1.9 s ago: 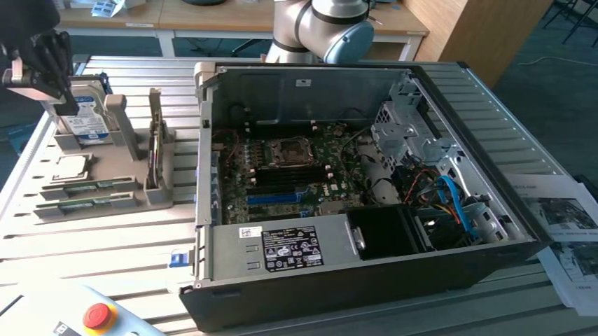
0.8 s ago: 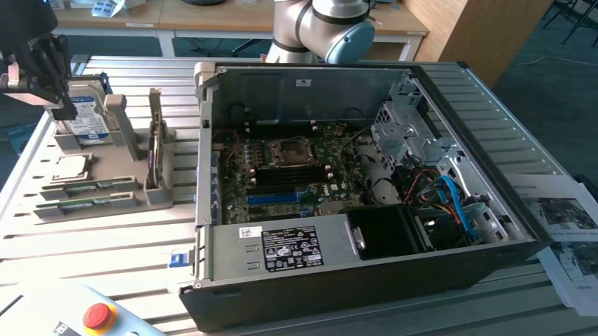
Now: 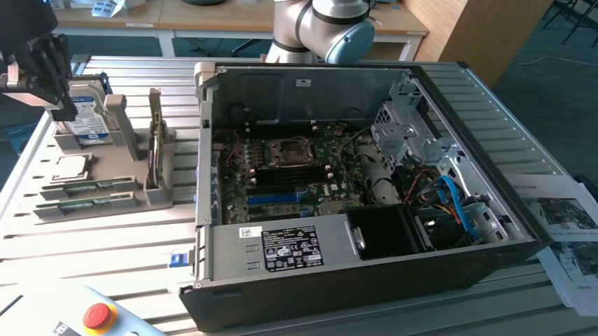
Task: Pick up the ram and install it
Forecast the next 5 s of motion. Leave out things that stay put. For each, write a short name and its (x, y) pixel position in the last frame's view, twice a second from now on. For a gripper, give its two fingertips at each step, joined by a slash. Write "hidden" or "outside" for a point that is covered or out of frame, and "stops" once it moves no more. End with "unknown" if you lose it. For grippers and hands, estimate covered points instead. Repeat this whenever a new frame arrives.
gripper: (71, 118)/(70, 120) (71, 117)/(70, 121) (72, 115)/(69, 122) (72, 115)/(69, 122) (72, 116)/(69, 122) (73, 120)/(70, 127) (75, 126)/(73, 133) (77, 131)/(75, 138) (80, 135)/(77, 142) (82, 140)/(79, 147) (84, 144)/(82, 151)

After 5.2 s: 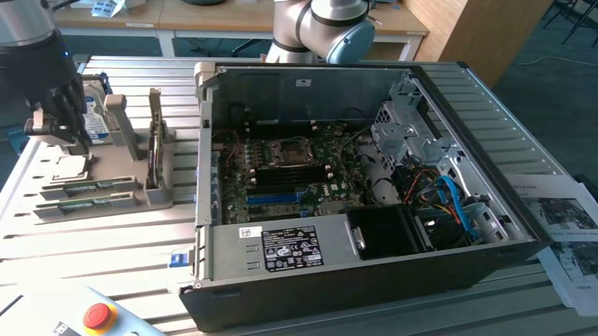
gripper: (85, 145)/(83, 152) (87, 150)/(85, 156) (89, 153)/(87, 160) (91, 157)/(89, 164) (93, 161)/(91, 168) (94, 162)/(92, 169) (94, 164)/(91, 170) (92, 168)/(90, 175) (91, 174)/(89, 181) (90, 178)/(87, 186) (89, 180)/(87, 188)

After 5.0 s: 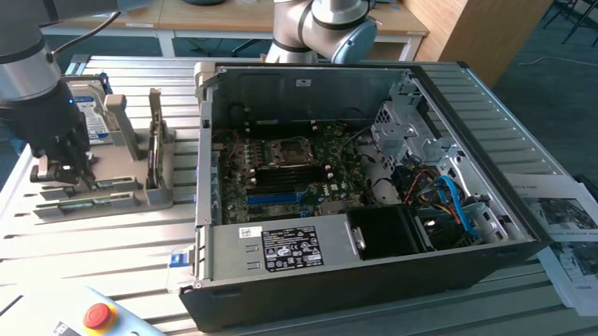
gripper: (89, 180)/(87, 188) (88, 184)/(86, 191) (88, 183)/(86, 191) (89, 182)/(87, 190) (90, 183)/(87, 190) (92, 186)/(89, 194) (93, 188)/(91, 195) stops

